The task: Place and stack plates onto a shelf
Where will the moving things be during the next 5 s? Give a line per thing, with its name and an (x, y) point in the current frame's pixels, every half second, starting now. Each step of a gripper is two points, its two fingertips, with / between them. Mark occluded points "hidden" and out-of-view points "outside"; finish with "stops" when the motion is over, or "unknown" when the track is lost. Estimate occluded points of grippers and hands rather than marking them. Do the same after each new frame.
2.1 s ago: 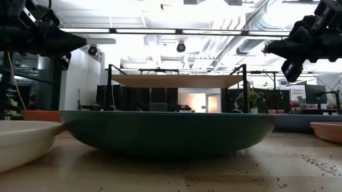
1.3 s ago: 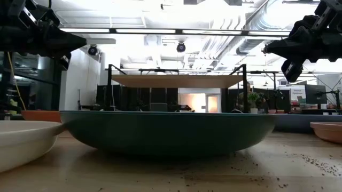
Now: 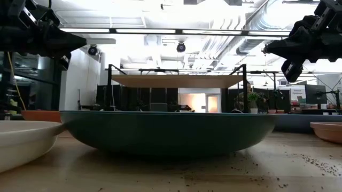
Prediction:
pink plate: hidden hidden hidden hidden hidden hidden hidden (172, 116) (177, 103) (184, 74) (191, 45)
robot's right gripper: (267, 48)/(267, 48) (267, 49)/(267, 49) (261, 38)/(261, 38) (260, 18)/(260, 18) (233, 21)/(233, 21) (198, 54)/(197, 55) (209, 121)/(201, 115) (205, 125)/(202, 123) (200, 122)/(200, 122) (184, 67)/(184, 67) (205, 36)/(205, 36)

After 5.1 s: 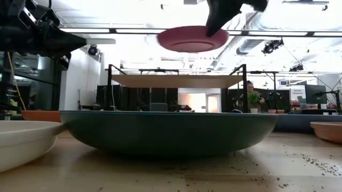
pink plate: (192, 39) (204, 61) (205, 70) stops
robot's left gripper: (87, 43)/(87, 43) (87, 43)/(87, 43) (87, 43)/(87, 43) (87, 43)/(87, 43) (87, 43)/(87, 43) (87, 43)/(87, 43) (88, 42)/(88, 42) (94, 45)/(94, 41) (79, 72)/(84, 71) (65, 98)/(69, 100) (73, 103)/(78, 104)
robot's right gripper: (208, 36)/(208, 36) (208, 58)/(208, 58) (207, 70)/(207, 70) (207, 71)/(207, 71) (208, 70)/(207, 68) (225, 41)/(220, 45) (263, 79)/(255, 81) (236, 54)/(230, 56) (221, 51)/(218, 53) stops

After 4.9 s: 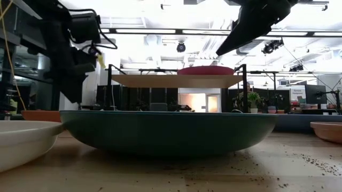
orange plate: (64, 118) (70, 116) (77, 114) (83, 113) (117, 81) (150, 49) (153, 62) (150, 67) (149, 69) stops
robot's left gripper: (74, 102)/(79, 102) (70, 115)/(75, 117) (69, 120)/(71, 121) (77, 106)/(77, 106) (94, 71)/(94, 71) (135, 37)/(135, 37) (131, 58)/(131, 58) (129, 62)/(129, 62) (128, 62)/(129, 62) (130, 48)/(134, 47) (137, 15)/(138, 9)
robot's right gripper: (219, 51)/(217, 53) (217, 48)/(215, 51) (217, 48)/(215, 50) (217, 48)/(215, 51) (218, 49)/(216, 52) (216, 47)/(214, 50) (216, 47)/(214, 50) (216, 47)/(214, 50) (212, 41)/(210, 44) (206, 32)/(205, 36) (199, 24)/(200, 28)

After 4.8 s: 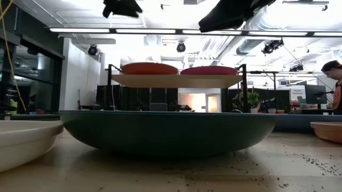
blue-gray plate: (306, 123) (306, 123) (306, 123) (306, 123) (306, 123) (306, 123) (299, 115) (262, 71) (206, 20) (206, 46) (208, 59)
robot's left gripper: (138, 18)/(141, 14) (126, 29)/(126, 23) (124, 27)/(123, 21) (124, 27)/(123, 21) (124, 29)/(122, 23) (124, 30)/(122, 23) (124, 30)/(123, 23) (124, 30)/(123, 24) (124, 31)/(123, 25) stops
robot's right gripper: (200, 25)/(200, 29) (196, 19)/(198, 22) (216, 48)/(219, 49) (280, 95)/(283, 95) (280, 123)/(284, 120) (283, 127)/(284, 125) (296, 117)/(296, 117) (280, 53)/(280, 53) outside (207, 45)/(207, 45) (208, 64)/(208, 64)

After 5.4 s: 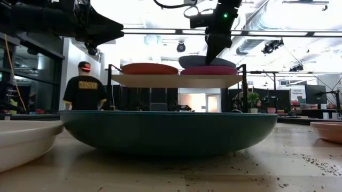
dark green plate: (169, 133) (169, 133) (169, 133) (169, 133) (169, 133) (169, 133) (172, 133) (189, 134) (205, 134) (228, 111) (182, 22)
robot's right gripper: (207, 64)/(207, 64) (211, 60)/(210, 57) (222, 50)/(221, 46) (218, 32)/(218, 35) (214, 39)/(214, 43) (217, 64)/(215, 74) (201, 109)/(203, 114) (200, 120)/(203, 124) (207, 126)/(207, 126) (215, 82)/(215, 82) (205, 21)/(205, 21)

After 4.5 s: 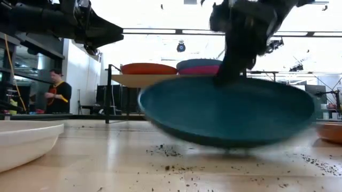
dark green plate: (228, 111) (182, 22) (172, 35) (162, 48) (153, 59) (151, 61) stops
robot's right gripper: (215, 82)/(215, 82) (205, 21)/(205, 21) (188, 40)/(188, 40) (175, 51)/(175, 51) (176, 56)/(176, 56) (172, 58)/(174, 59) (179, 44)/(185, 48) (183, 52)/(185, 52) (186, 60)/(186, 60) (179, 53)/(179, 53) (179, 57)/(179, 57)

